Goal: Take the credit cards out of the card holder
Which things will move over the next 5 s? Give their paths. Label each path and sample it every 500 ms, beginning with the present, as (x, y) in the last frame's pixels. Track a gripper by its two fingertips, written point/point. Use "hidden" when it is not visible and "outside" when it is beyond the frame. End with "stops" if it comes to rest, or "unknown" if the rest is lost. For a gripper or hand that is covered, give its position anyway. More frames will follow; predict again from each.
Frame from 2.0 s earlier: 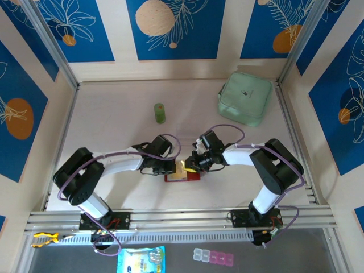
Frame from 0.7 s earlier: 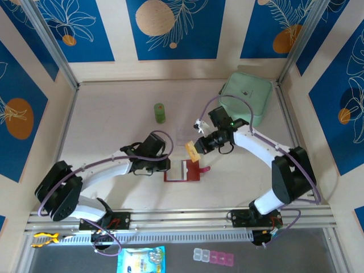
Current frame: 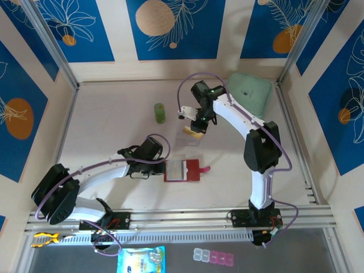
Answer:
gold credit card: (193, 133) (188, 134) (189, 138) (188, 140) (188, 138) (188, 138) (188, 141) stops
robot's right gripper: (195, 131)/(195, 131) (190, 131)/(190, 131) (191, 135)/(191, 135) (189, 138)/(190, 138) (191, 130)/(191, 127) (188, 127)/(188, 127) (189, 132)/(189, 132) (190, 132)/(191, 131) (191, 147)/(194, 147) (192, 145)/(196, 145) (188, 145)/(192, 146)

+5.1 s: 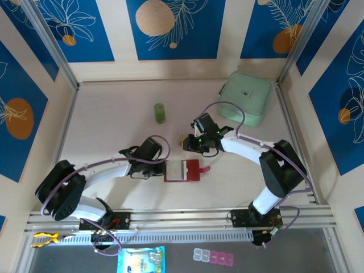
robot's left gripper: (163, 171)/(164, 171) (164, 172)/(165, 172) (164, 174)/(165, 174) (164, 174)/(164, 174) (163, 175)/(163, 175) (163, 172)/(164, 172) (168, 170)/(172, 169) (173, 168)/(177, 167) (178, 166)/(182, 165) (185, 167)/(189, 166) (182, 164)/(185, 163)
robot's right gripper: (185, 147)/(190, 148) (176, 164)/(181, 165) (174, 170)/(180, 171) (174, 171)/(180, 172) (177, 171)/(182, 171) (179, 172)/(185, 173) (181, 172)/(186, 173) (182, 171)/(186, 172) (191, 163)/(195, 164) (198, 163)/(202, 165) (193, 168)/(197, 169)

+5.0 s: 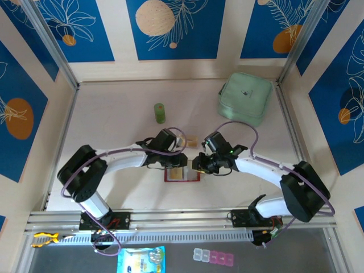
robot's left gripper: (183, 164)/(186, 164) (168, 167)/(171, 167) (167, 170)/(169, 169) (167, 171)/(168, 170) (167, 171)/(168, 170) (166, 171)/(168, 170) (166, 171)/(167, 171) (165, 167)/(167, 167) (172, 170)/(172, 170) stops
robot's right gripper: (193, 168)/(197, 169) (182, 166)/(186, 167) (180, 167)/(184, 168) (179, 168)/(182, 169) (178, 168)/(181, 169) (179, 169)/(182, 169) (182, 169)/(185, 169) (181, 165)/(184, 166) (184, 166)/(187, 167) (183, 166)/(187, 167) (182, 168)/(185, 169)

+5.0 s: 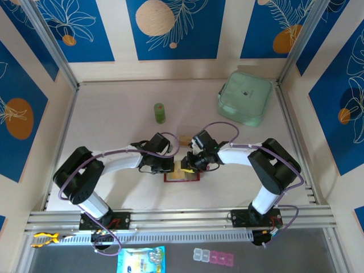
gold credit card: (179, 169) (179, 169) (184, 168) (189, 156) (195, 143) (193, 133) (191, 134) (190, 136) (189, 138) stops
robot's left gripper: (172, 170)/(172, 170) (172, 170)/(172, 170) (172, 170)/(172, 170) (171, 170)/(172, 170) (167, 166)/(169, 166) (158, 169)/(161, 169) (156, 170)/(158, 170) (155, 170)/(158, 170) (159, 172)/(161, 171) (163, 171)/(164, 171) (163, 172)/(164, 172)
robot's right gripper: (182, 168)/(185, 169) (183, 168)/(184, 168) (188, 165)/(189, 165) (195, 162)/(195, 162) (198, 144)/(198, 144) (196, 129)/(196, 129) (192, 131)/(192, 131) (193, 134)/(193, 133) (189, 134)/(190, 133) (183, 151)/(185, 151) (180, 157)/(184, 158)

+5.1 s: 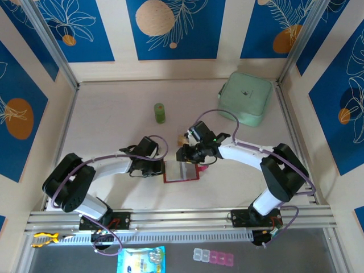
robot's left gripper: (163, 172)/(164, 172) (163, 172)/(163, 172) (162, 172)/(163, 171) (161, 172)/(162, 171) (162, 167)/(166, 166) (168, 169)/(172, 168) (171, 169)/(174, 169) (175, 165)/(179, 164) (183, 163)/(190, 161) (186, 165)/(195, 163) (183, 164)/(192, 162)
robot's right gripper: (178, 159)/(183, 160) (172, 166)/(177, 168) (173, 168)/(179, 169) (176, 168)/(182, 169) (177, 168)/(182, 169) (177, 167)/(181, 169) (177, 167)/(182, 170) (185, 162)/(190, 164) (194, 159)/(199, 162) stops

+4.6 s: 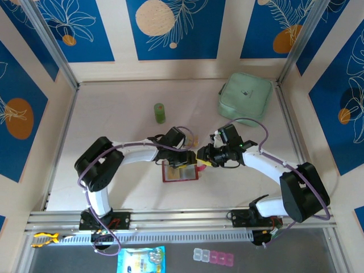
robot's left gripper: (187, 166)/(195, 164) (181, 163)/(190, 161) (165, 168)/(170, 166) (163, 170)/(167, 169) (162, 171)/(165, 170) (162, 171)/(164, 171) (161, 170)/(163, 170) (160, 170)/(162, 169) (166, 169)/(166, 169) stops
robot's right gripper: (197, 158)/(202, 161) (195, 160)/(200, 163) (184, 164)/(190, 166) (177, 165)/(183, 166) (176, 166)/(181, 167) stops

